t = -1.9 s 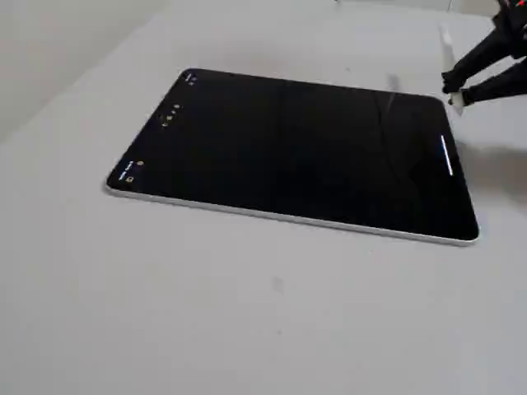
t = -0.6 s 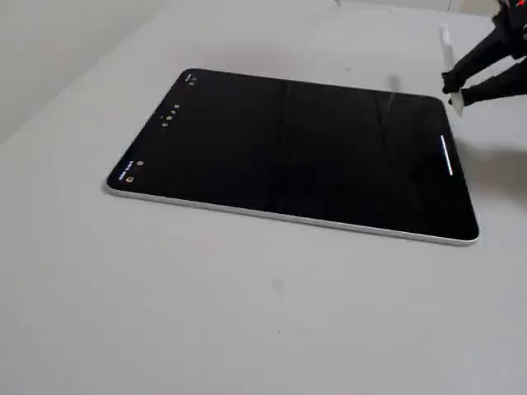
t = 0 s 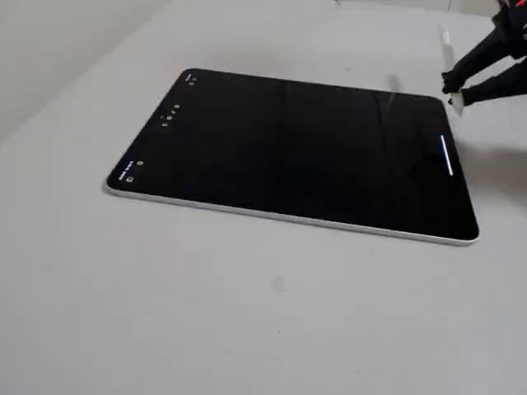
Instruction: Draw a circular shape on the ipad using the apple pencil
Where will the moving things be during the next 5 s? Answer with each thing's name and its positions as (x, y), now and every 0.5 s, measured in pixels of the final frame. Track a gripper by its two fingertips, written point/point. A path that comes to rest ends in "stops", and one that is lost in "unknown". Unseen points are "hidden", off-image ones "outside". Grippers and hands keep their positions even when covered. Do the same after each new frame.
white Apple Pencil: (450, 70) (433, 42) (421, 19) (328, 41) (278, 58) (271, 61) (279, 66) (288, 66) (292, 62) (284, 57) (278, 57)
black robot gripper: (445, 86)/(452, 101) (428, 59)/(431, 73) (412, 12)/(412, 20) (321, 57)/(325, 53) (275, 94)/(280, 83) (269, 99)/(275, 86) (277, 107)/(281, 93) (287, 109)/(290, 94) (291, 103)/(295, 88) (281, 95)/(286, 83) (276, 96)/(281, 83)

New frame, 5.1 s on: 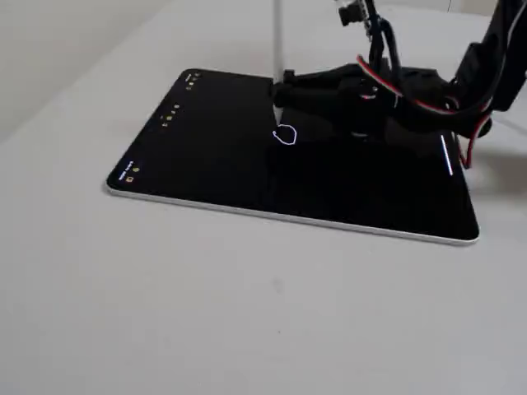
white Apple Pencil: (278, 58) (275, 60) (275, 61) (277, 42) (277, 16) hidden (445, 2) (441, 71) (444, 83) stops
black robot gripper: (275, 96)/(281, 83) (272, 99)/(278, 85) (272, 98)/(276, 86) (273, 63)/(277, 62) (272, 18)/(276, 30) outside outside (439, 88)/(445, 104) (444, 100)/(451, 115) stops

